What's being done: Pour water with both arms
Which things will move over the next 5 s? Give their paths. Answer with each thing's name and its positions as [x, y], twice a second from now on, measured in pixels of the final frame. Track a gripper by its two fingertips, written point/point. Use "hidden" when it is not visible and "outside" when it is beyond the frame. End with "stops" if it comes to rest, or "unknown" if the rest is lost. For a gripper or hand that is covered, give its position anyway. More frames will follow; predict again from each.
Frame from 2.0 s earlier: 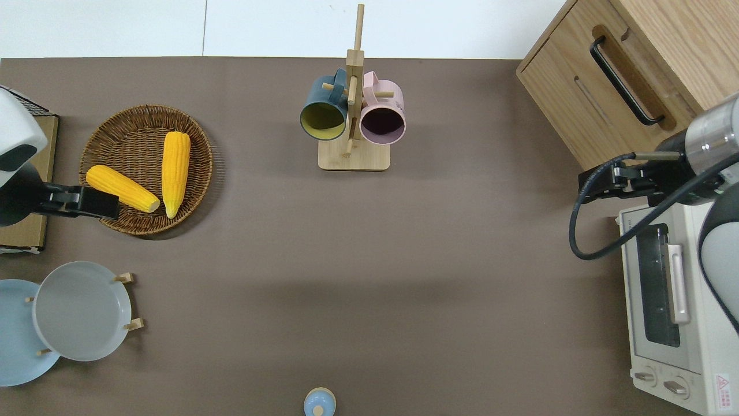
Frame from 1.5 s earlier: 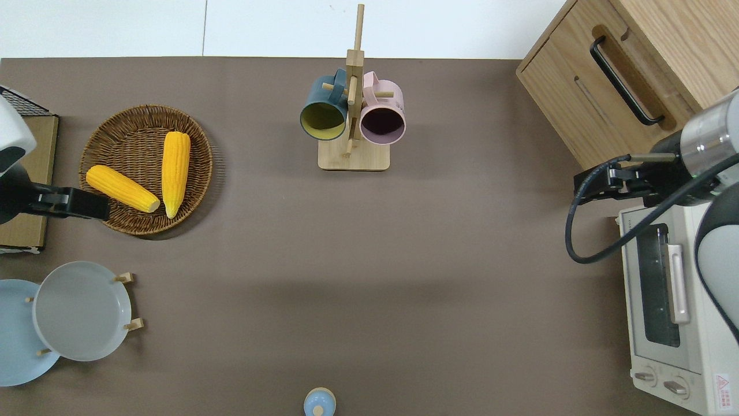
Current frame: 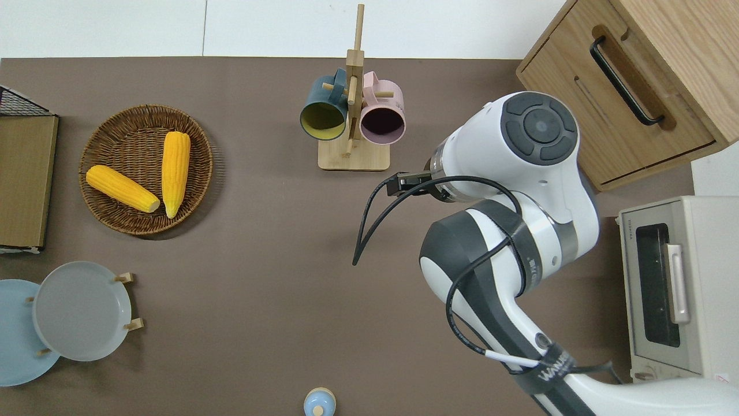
pink mug: [382, 112] [382, 112] [382, 112] [384, 108] [385, 104] [390, 102] [411, 103] [440, 119] [457, 163] [424, 213] [344, 235]
right gripper: [390, 193]/[390, 178] [379, 167]/[377, 156] [381, 146]/[378, 135] [389, 134]/[381, 123] [392, 129]/[383, 119] [397, 128]/[388, 117] [416, 129]/[406, 117] [445, 140]/[436, 127] [463, 173]/[454, 159] [431, 213]/[421, 201] [348, 237]/[338, 225]

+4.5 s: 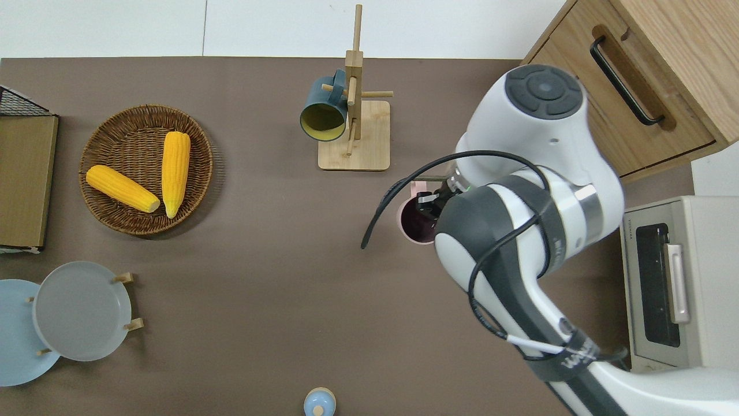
pink mug: [421, 216] [339, 237] [274, 254] [261, 257] stops
white and clear water bottle: hidden hidden [42, 204] [86, 235] [125, 251] [146, 258] [167, 264] [199, 288] [217, 307] [231, 309] [245, 296]
left gripper: outside outside [75, 217]/[75, 201] [122, 256]/[122, 237] [158, 275]/[157, 254] [179, 282]/[177, 260] [199, 290]/[197, 267] [232, 317]/[228, 291] [247, 338]/[242, 311] [258, 336]/[239, 314] [270, 311]/[234, 305]
right gripper: [428, 216]/[419, 203] [342, 239]/[332, 226] [275, 258]/[265, 245] [268, 262]/[256, 250] [276, 254]/[266, 241] [311, 233]/[308, 214] [345, 212]/[349, 187] [473, 198]/[478, 169] [545, 200]/[546, 177] [559, 199]/[559, 177] [581, 198]/[581, 178]

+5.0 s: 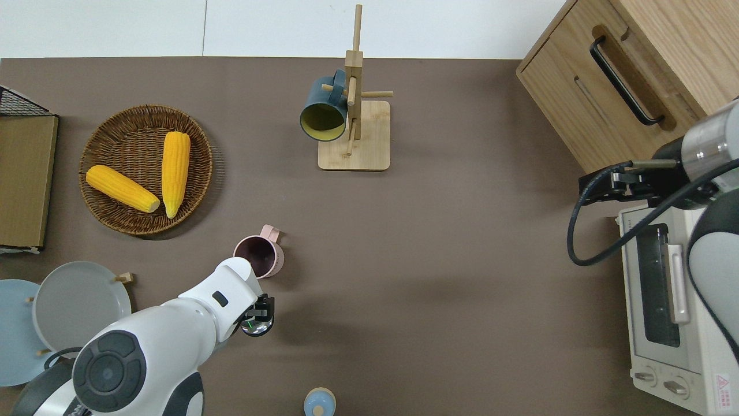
left gripper: [270, 311]/[234, 305] [270, 301]/[231, 301] [269, 291]/[225, 294] [271, 286]/[223, 288] [270, 287]/[221, 289] [270, 289]/[220, 290] [269, 290]/[219, 291] [267, 289]/[217, 291] [266, 290]/[217, 292] [265, 295]/[222, 297] [263, 297]/[224, 300]
right gripper: [581, 198]/[581, 178] [612, 198]/[613, 178] [613, 198]/[614, 177] [596, 200]/[599, 179] stops

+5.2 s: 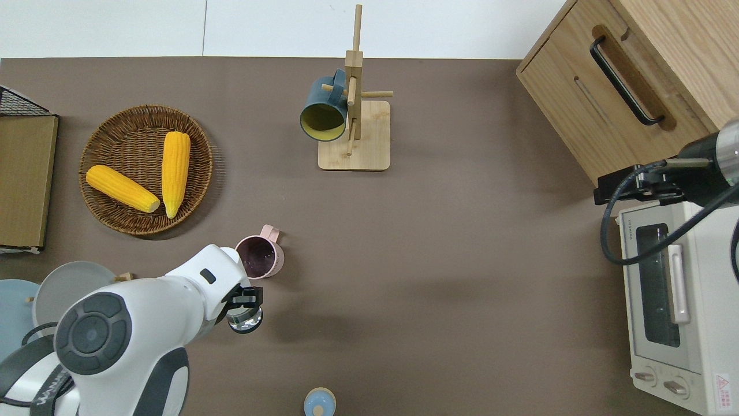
white and clear water bottle: [234, 290] [147, 234] [59, 178] hidden hidden hidden hidden hidden hidden hidden hidden
left gripper: [261, 297]/[224, 300] [176, 243]/[154, 240] [91, 189]/[84, 179] outside outside outside outside outside outside outside outside

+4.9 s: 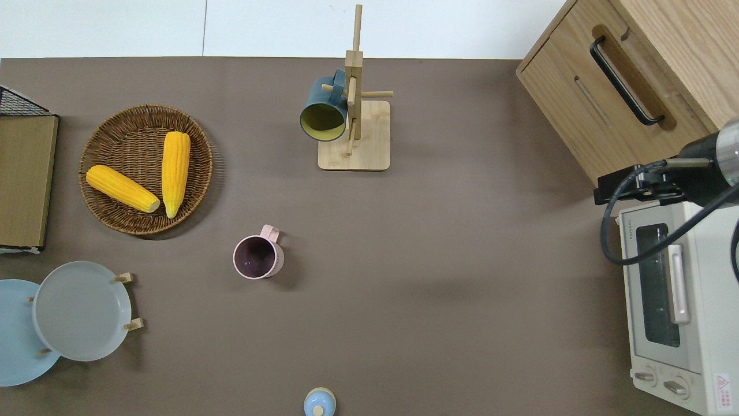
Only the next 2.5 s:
left gripper: outside outside outside outside [23, 210]/[23, 199] [55, 209]/[55, 198]

